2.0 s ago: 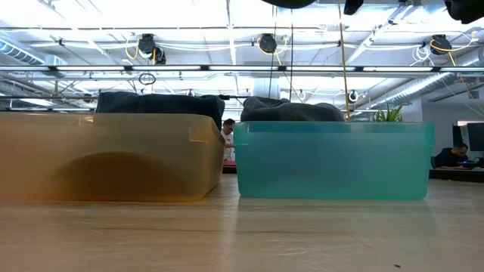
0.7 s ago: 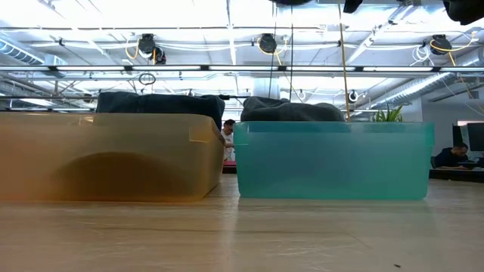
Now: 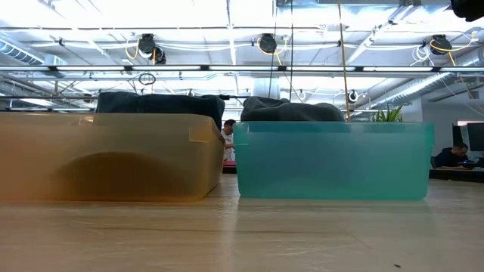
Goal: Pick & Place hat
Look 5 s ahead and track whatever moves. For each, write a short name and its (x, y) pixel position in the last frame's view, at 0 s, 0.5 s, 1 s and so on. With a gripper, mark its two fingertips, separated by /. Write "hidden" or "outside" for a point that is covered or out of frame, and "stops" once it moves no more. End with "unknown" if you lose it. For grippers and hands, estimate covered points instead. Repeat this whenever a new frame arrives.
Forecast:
gray baseball cap: hidden hidden hidden hidden (123, 23) (185, 10) (201, 13) (221, 14) (223, 12) (224, 14) (226, 18)

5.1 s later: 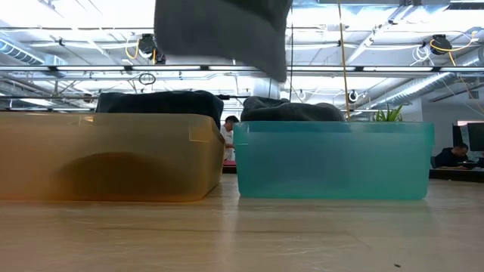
gray baseball cap: (227, 19) (274, 22) (310, 26) (301, 37) (296, 52) (296, 73) (296, 93) (296, 106) stops
robot's left gripper: outside outside outside outside outside outside outside outside (109, 2)/outside (100, 48)/(110, 43) (72, 90)/(82, 89)
robot's right gripper: outside outside outside outside outside (277, 35)/(277, 35) (289, 87)/(290, 87) (298, 42)/(299, 45) (303, 9)/(304, 15) outside/(302, 3) outside

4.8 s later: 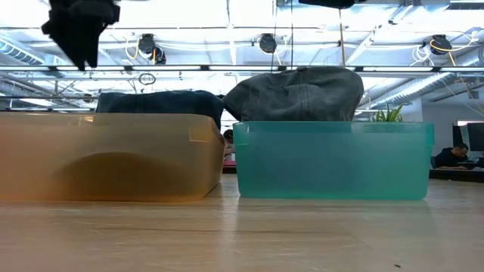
dark gray baseball cap: hidden hidden hidden hidden hidden hidden hidden (152, 89) (170, 47) (172, 24) (167, 16)
robot's left gripper: (84, 73)/(96, 70) (72, 107)/(72, 109) (71, 118)/(60, 129) (72, 147)/(64, 160) (66, 162)/(63, 172) (74, 167)/(74, 167) (96, 126)/(96, 126) (113, 96)/(113, 96) (144, 63)/(144, 63) (138, 22)/(138, 22) (131, 5)/(131, 5)
robot's right gripper: outside outside outside/(300, 2) outside/(300, 2) outside/(300, 1) outside outside outside outside outside outside

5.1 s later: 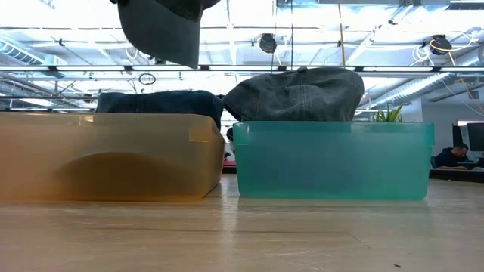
dark gray baseball cap: (166, 15) (172, 13) (190, 12) (214, 10) (228, 10) (230, 11) (229, 11) (228, 11) (228, 11) (226, 13) (238, 14)
robot's left gripper: (131, 4)/(131, 4) (136, 0)/outside outside outside outside outside outside outside outside outside outside

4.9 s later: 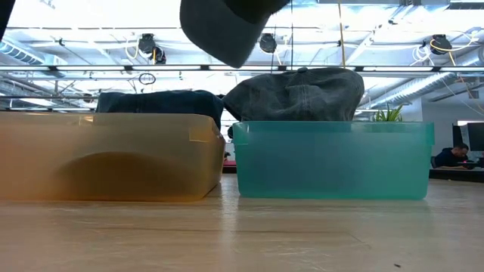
gray baseball cap: (296, 106) (298, 109) (299, 111) (299, 112) (299, 112) (299, 112) (299, 112) (300, 115) (301, 120) (302, 128) (302, 137)
dark gray baseball cap: (231, 15) (270, 10) (308, 4) (307, 28) (303, 55) (308, 76) (315, 89) (316, 94) (321, 103) (329, 118) (337, 133)
robot's right gripper: outside outside outside outside outside (297, 59)/(297, 59) (301, 44)/(300, 48) (308, 24)/(302, 33) (286, 102)/(286, 102) (293, 141)/(293, 141) (298, 148)/(298, 148)

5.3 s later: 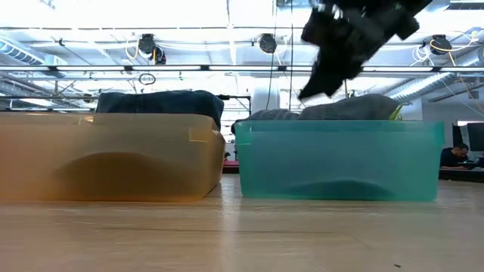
robot's left gripper: outside (159, 35)/(154, 21) (174, 69)/(167, 59) (174, 112)/(167, 103) (173, 160)/(166, 165) (164, 98)/(161, 95) (146, 66)/(146, 66) (122, 50)/(121, 49) (124, 50)/(124, 50) (127, 68)/(126, 66) (129, 84)/(129, 84)
robot's right gripper: (299, 98)/(299, 98) (285, 40)/(285, 40) (286, 44)/(286, 44) (286, 45)/(286, 45) (286, 45)/(286, 45) (283, 38)/(283, 38) (284, 35)/(284, 35) (328, 43)/(328, 43) (363, 72)/(363, 72) (356, 79)/(356, 79) (357, 111)/(357, 111)

